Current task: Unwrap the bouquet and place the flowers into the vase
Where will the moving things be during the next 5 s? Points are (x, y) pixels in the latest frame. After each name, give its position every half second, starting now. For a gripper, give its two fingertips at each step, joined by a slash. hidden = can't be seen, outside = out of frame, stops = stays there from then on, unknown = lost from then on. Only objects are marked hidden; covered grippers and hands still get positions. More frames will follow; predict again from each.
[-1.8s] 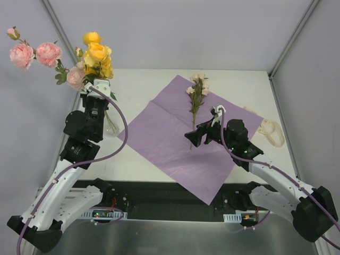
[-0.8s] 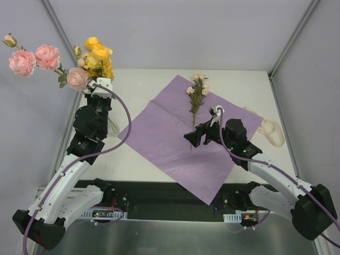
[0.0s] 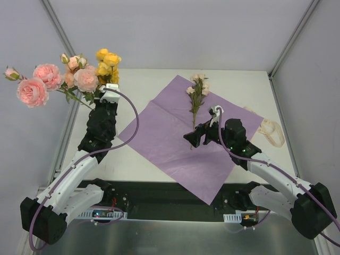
yellow flower stem: (107, 78) (102, 76) (105, 74) (109, 69) (111, 67) stops
pink peony stem: (55, 87) (50, 92) (45, 97) (61, 93) (64, 89) (60, 87) stops
peach flower stem: (81, 78) (72, 80) (71, 83) (76, 79) (79, 77) stops
cream rose stem: (197, 100) (197, 100) (197, 100) (197, 100) (197, 100) (197, 100) (197, 100) (197, 100) (197, 100) (195, 97) (189, 87)
robot's left gripper: (103, 95)/(104, 95) (93, 96)/(110, 96) (98, 93)/(112, 94) (103, 91)/(113, 93) (96, 92)/(116, 94) (105, 92)/(126, 96) (139, 92)/(151, 103) (147, 108)/(158, 116) (151, 110)/(161, 120) (152, 112)/(162, 119) (167, 121)/(177, 122)
robot's right gripper: (184, 135)/(195, 128) (183, 136)/(194, 128) (182, 133)/(194, 127) (183, 133)/(195, 127) (183, 134)/(195, 128) (183, 127)/(197, 123) (190, 129)/(201, 130) (192, 128)/(197, 129) (193, 130)/(194, 130) (194, 127)/(194, 127) (191, 126)/(191, 126)

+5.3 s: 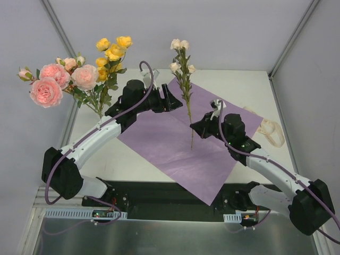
cream rose stem: (184, 80) (180, 78) (177, 76) (176, 74) (147, 66) (105, 56) (98, 51) (86, 49) (77, 47) (79, 46) (81, 44)
robot's left gripper: (172, 104)/(182, 104) (172, 92)/(183, 91) (175, 83)/(180, 82) (180, 83)/(180, 83) (153, 82)/(154, 83) (110, 73)/(112, 73) (94, 60)/(95, 60) (86, 60)/(87, 60) (83, 59)/(84, 59) (83, 57)/(84, 57) (84, 54)/(85, 54)
robot's right gripper: (191, 125)/(191, 125) (190, 127)/(190, 127) (188, 129)/(188, 129) (186, 133)/(191, 127) (189, 131)/(200, 123) (187, 132)/(199, 124) stops

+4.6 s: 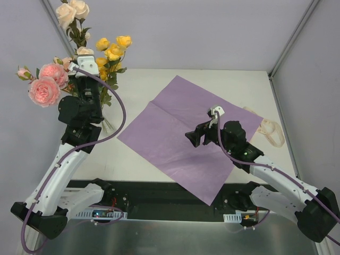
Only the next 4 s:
pink peony stem: (59, 87) (59, 87) (60, 87) (56, 85) (52, 85) stops
cream rose stem: (80, 45) (81, 44) (78, 46) (81, 51) (85, 56) (89, 64) (93, 73) (94, 77) (94, 79)
robot's left gripper: (84, 56)/(85, 56) (83, 55)/(85, 55) (81, 60)/(82, 60) (83, 65)/(85, 65) (85, 70)/(86, 70) (90, 79)/(91, 78) (93, 87)/(94, 87) (93, 93)/(96, 92) (85, 100)/(103, 95)

